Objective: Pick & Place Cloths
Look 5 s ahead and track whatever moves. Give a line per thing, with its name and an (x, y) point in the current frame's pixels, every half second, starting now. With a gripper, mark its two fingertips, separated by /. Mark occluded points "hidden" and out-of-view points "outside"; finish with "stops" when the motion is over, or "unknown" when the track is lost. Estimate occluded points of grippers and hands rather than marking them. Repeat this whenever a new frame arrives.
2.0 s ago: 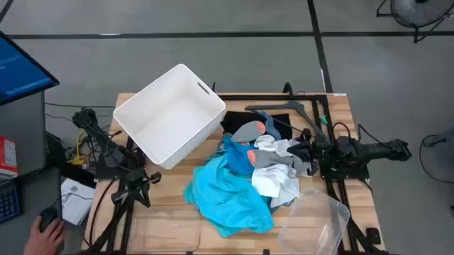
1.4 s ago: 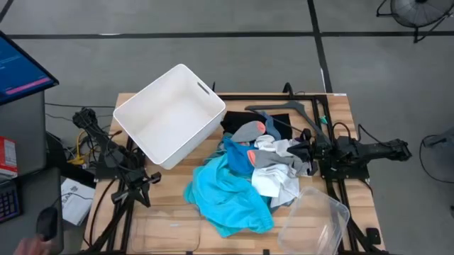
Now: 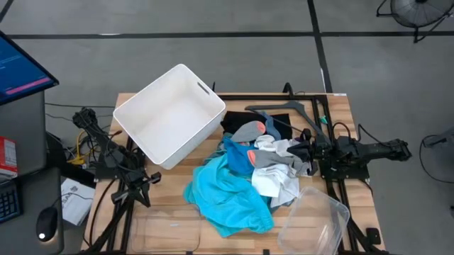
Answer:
robot's left gripper: (149, 208)/(149, 208) (150, 208)/(149, 208) (153, 205)/(153, 205) (163, 185)/(163, 186) (160, 181)/(159, 181) (121, 155)/(121, 155) (108, 146)/(108, 146) (105, 139)/(105, 139) (155, 133)/(155, 133) (176, 136)/(175, 143) (215, 134)/(220, 150)
robot's right gripper: (286, 149)/(286, 149) (286, 149)/(286, 149) (286, 149)/(286, 149) (293, 142)/(293, 142) (305, 119)/(304, 116) (287, 121)/(286, 114) (290, 121)/(288, 112) (284, 125)/(283, 116) (283, 127)/(282, 118) stops

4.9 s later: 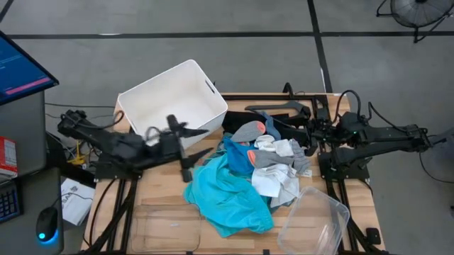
turquoise garment: (227, 198) (227, 198) (227, 198) (227, 198) (227, 198) (227, 198) (227, 198) (227, 198) (227, 197) (223, 183) (215, 167)
robot's left gripper: (211, 133)/(216, 149) (230, 147)/(233, 160) (235, 162)/(238, 176) (232, 161)/(236, 174) (228, 149)/(231, 163) (232, 169)/(231, 183) (225, 166)/(225, 180) (225, 166)/(226, 179) (226, 170)/(226, 171) (220, 146)/(220, 146) (201, 119)/(201, 119)
robot's right gripper: (281, 129)/(280, 120) (279, 132)/(279, 124) (277, 141)/(278, 133) (273, 153)/(274, 143) (265, 157)/(266, 147) (264, 155)/(266, 146) (264, 155)/(265, 146) (261, 157)/(263, 148) (261, 157)/(263, 148) (254, 153)/(255, 140) (235, 141)/(237, 119)

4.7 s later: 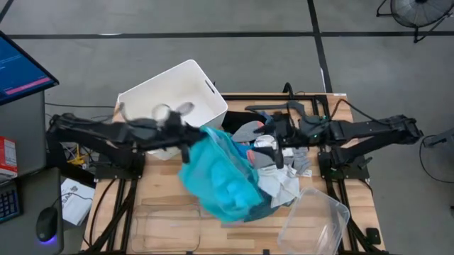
turquoise garment: (220, 176) (213, 162) (204, 156) (200, 157) (216, 142) (243, 116) (263, 151) (287, 199) (318, 212) (312, 212) (307, 206)
robot's left gripper: (208, 129)/(208, 129) (204, 118)/(204, 118) (199, 120)/(199, 120) (201, 130)/(200, 130) (210, 155)/(210, 155) (241, 135)/(241, 135) (243, 150)/(243, 150) (237, 153)/(237, 153) (229, 155)/(229, 155) (220, 146)/(219, 146) (206, 140)/(206, 140)
robot's right gripper: (251, 148)/(252, 131) (224, 140)/(227, 117) (207, 146)/(210, 124) (199, 146)/(200, 134) (220, 108)/(220, 108) (247, 124)/(247, 124) (276, 173)/(276, 173) (304, 198)/(304, 198) (351, 220)/(351, 220) (324, 229)/(324, 229) (313, 219)/(313, 219)

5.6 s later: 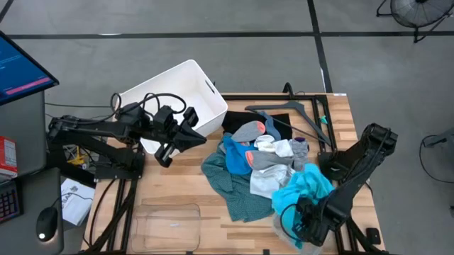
turquoise garment: (302, 203) (305, 202) (305, 201) (306, 200) (307, 200) (308, 202) (308, 205) (309, 208) stops
clear plastic container: (309, 218) (311, 215) (311, 213) (310, 210) stops
robot's right gripper: (306, 224)/(306, 224) (310, 219)/(310, 219) (308, 222)/(312, 218) (307, 228)/(315, 220) (314, 220)/(319, 213) (303, 178)/(314, 169) (302, 193)/(311, 185) (301, 202)/(305, 199) (303, 202)/(307, 199) (309, 208)/(312, 204) (311, 210)/(313, 208)

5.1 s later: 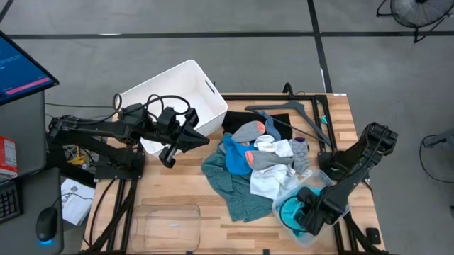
gray and pink sock: (270, 160) (270, 160) (270, 160) (270, 160) (270, 160) (270, 160) (270, 160) (262, 154) (254, 147) (241, 142) (229, 139)
robot's left gripper: (209, 141)/(209, 141) (209, 141)/(209, 141) (209, 141)/(209, 141) (209, 141)/(209, 141) (209, 141)/(209, 141) (185, 121)/(182, 127) (177, 118)/(174, 129) (189, 125)/(187, 136) (196, 128)/(194, 138) (221, 137)/(220, 148) (230, 130)/(232, 148)
robot's right gripper: (311, 210)/(313, 208) (308, 210)/(311, 207) (310, 218)/(316, 211) (320, 216)/(324, 211) (300, 171)/(294, 165) (268, 155)/(270, 144) (255, 159)/(257, 147) (256, 162)/(258, 155) (253, 148)/(253, 147) (238, 129)/(238, 129) (229, 131)/(229, 131)

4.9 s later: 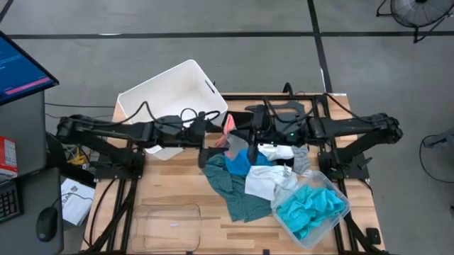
gray and pink sock: (231, 139) (226, 140) (212, 152) (186, 180) (173, 208) (173, 218) (174, 229) stops
blue cloth: (243, 157) (243, 157) (243, 157) (243, 157) (243, 157) (243, 157) (243, 157) (243, 157) (243, 157) (243, 155) (245, 145)
robot's left gripper: (228, 130)/(230, 147) (235, 136)/(236, 147) (220, 149)/(220, 149) (176, 202)/(176, 202) (172, 213)/(172, 213) (167, 222)/(167, 222) (164, 228)/(163, 233) (170, 218)/(169, 231) (181, 169)/(182, 180) (177, 154)/(178, 165) (180, 153)/(182, 164)
robot's right gripper: (231, 131)/(231, 131) (226, 133)/(226, 133) (230, 130)/(231, 127) (249, 123)/(250, 116) (242, 129)/(243, 122) (241, 133)/(242, 126) (243, 136)/(244, 128) (253, 139)/(258, 127) (245, 161)/(247, 150) (245, 159)/(245, 158) (258, 136)/(258, 136)

